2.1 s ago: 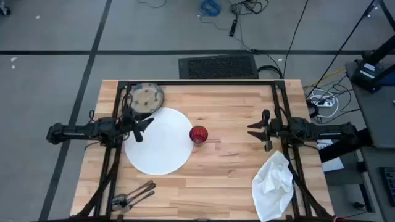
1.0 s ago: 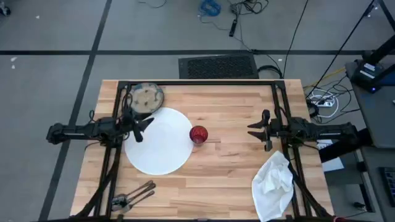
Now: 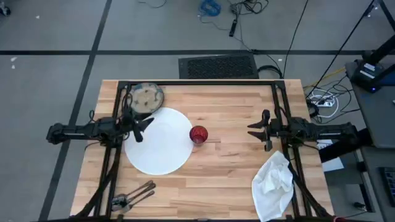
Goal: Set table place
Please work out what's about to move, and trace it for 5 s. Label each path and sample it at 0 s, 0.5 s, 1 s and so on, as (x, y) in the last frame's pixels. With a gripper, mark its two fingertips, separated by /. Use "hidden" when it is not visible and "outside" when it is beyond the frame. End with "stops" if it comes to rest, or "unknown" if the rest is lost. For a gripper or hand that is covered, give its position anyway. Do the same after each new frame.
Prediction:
left gripper: (152, 113)/(154, 118) (152, 114)/(154, 119) (151, 113)/(154, 118) (150, 110)/(152, 116) (150, 109)/(152, 115) (149, 109)/(152, 115) (149, 109)/(152, 115) (147, 106)/(150, 112) stops
right gripper: (248, 126)/(248, 132) (248, 126)/(248, 132) (249, 123)/(249, 128) (251, 115)/(251, 120) (242, 115)/(241, 121) (233, 115)/(232, 121) (213, 120)/(212, 126) (198, 125)/(199, 135) (196, 128)/(198, 138) (198, 129)/(200, 140) (200, 129)/(202, 140)

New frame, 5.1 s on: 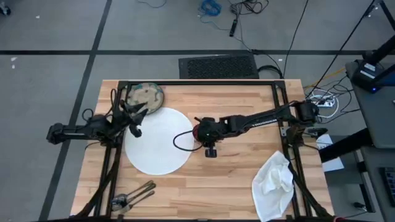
red cup: (201, 134) (217, 115) hidden hidden hidden hidden (241, 101) stops
left gripper: (146, 103)/(149, 109) (146, 103)/(149, 109) (145, 102)/(148, 108) (144, 101)/(147, 107) (144, 101)/(147, 107) (144, 101)/(147, 107) (144, 101)/(147, 107) (150, 110)/(152, 116) (159, 122)/(157, 128) (169, 136)/(167, 143) (176, 138)/(174, 145)
right gripper: (200, 129)/(202, 139) (215, 110)/(218, 120) (232, 97)/(237, 106) (244, 93)/(249, 102) (239, 96)/(245, 104) (238, 95)/(245, 105) (242, 91)/(249, 102) (249, 119)/(256, 128) (256, 155)/(265, 162) (268, 167)/(277, 174) (268, 169)/(275, 174)

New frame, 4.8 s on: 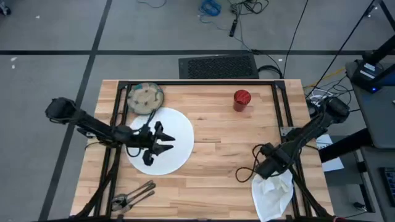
white cloth napkin: (272, 187) (272, 187) (264, 184) (238, 166) (239, 165) stops
left gripper: (175, 139)/(174, 146) (176, 137)/(175, 144) (182, 138)/(182, 146) (203, 141)/(203, 149) (217, 136)/(218, 143) (235, 142)/(234, 149) (238, 149)/(237, 156) (240, 156)/(238, 163) (242, 156)/(243, 163) (240, 157)/(243, 163) (238, 155)/(241, 161)
right gripper: (267, 168)/(276, 175) (270, 171)/(273, 174) (261, 166)/(262, 167) (245, 148)/(246, 149) (249, 154)/(250, 156) (258, 174)/(259, 175) (267, 182)/(268, 183) stops

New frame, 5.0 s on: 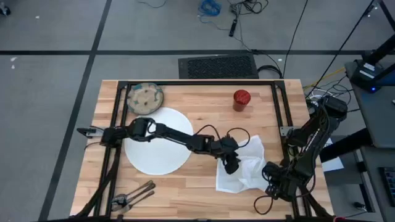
white cloth napkin: (241, 166) (241, 166) (232, 155) (223, 144) (216, 135) (215, 137) (217, 132) (220, 118) (218, 134) (215, 151) (214, 158)
left gripper: (238, 155)/(241, 161) (236, 162)/(238, 163) (222, 143)/(223, 144) (208, 124)/(209, 125) (195, 108)/(195, 109) (192, 100)/(193, 101) (203, 93)/(204, 94) (198, 94)/(199, 96) (197, 101)/(198, 102) (197, 107)/(197, 108) (199, 112)/(199, 113)
right gripper: (269, 182)/(270, 183) (269, 182)/(270, 183) (265, 172)/(266, 173) (261, 162)/(262, 164) (259, 149)/(259, 151) (262, 127)/(262, 129) (260, 117)/(260, 119) (260, 119)/(260, 121) (259, 122)/(259, 124) (258, 124)/(258, 126) (257, 125)/(257, 127)

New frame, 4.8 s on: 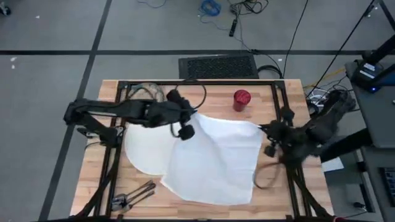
white cloth napkin: (213, 160) (215, 155) (216, 155) (214, 147) (212, 145) (211, 142) (215, 143) (227, 147) (230, 151) (233, 155) (231, 155)
left gripper: (196, 111)/(197, 112) (202, 113)/(203, 115) (206, 114)/(207, 115) (197, 102)/(197, 104) (195, 114)/(196, 115) (193, 125)/(194, 127) (190, 133)/(192, 136) (188, 136)/(189, 139) (189, 130)/(191, 132) (191, 123)/(192, 126) (190, 126)/(191, 128)
right gripper: (258, 125)/(258, 127) (255, 125)/(256, 127) (253, 125)/(254, 126) (253, 125)/(254, 127) (249, 138)/(251, 140) (246, 152)/(248, 154) (248, 161)/(250, 162) (259, 163)/(260, 165) (256, 167)/(257, 169) (252, 171)/(254, 173) (235, 176)/(237, 178)

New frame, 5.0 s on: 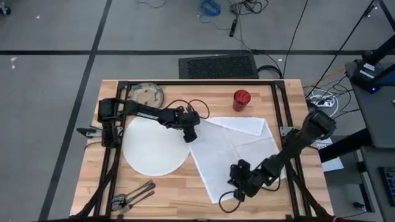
left gripper: (190, 126)/(191, 128) (188, 131)/(189, 133) (193, 133)/(194, 135) (198, 135)/(199, 137) (201, 138)/(203, 141) (205, 138)/(206, 142) (211, 135)/(212, 140) (217, 131)/(220, 138) (224, 128)/(227, 135) (226, 125)/(230, 133) (228, 123)/(233, 130)
right gripper: (235, 176)/(237, 178) (238, 181)/(240, 183) (243, 156)/(245, 158) (248, 130)/(250, 133) (252, 122)/(254, 126) (253, 121)/(256, 124) (251, 121)/(252, 123) (246, 121)/(247, 123) (240, 121)/(242, 123) stops

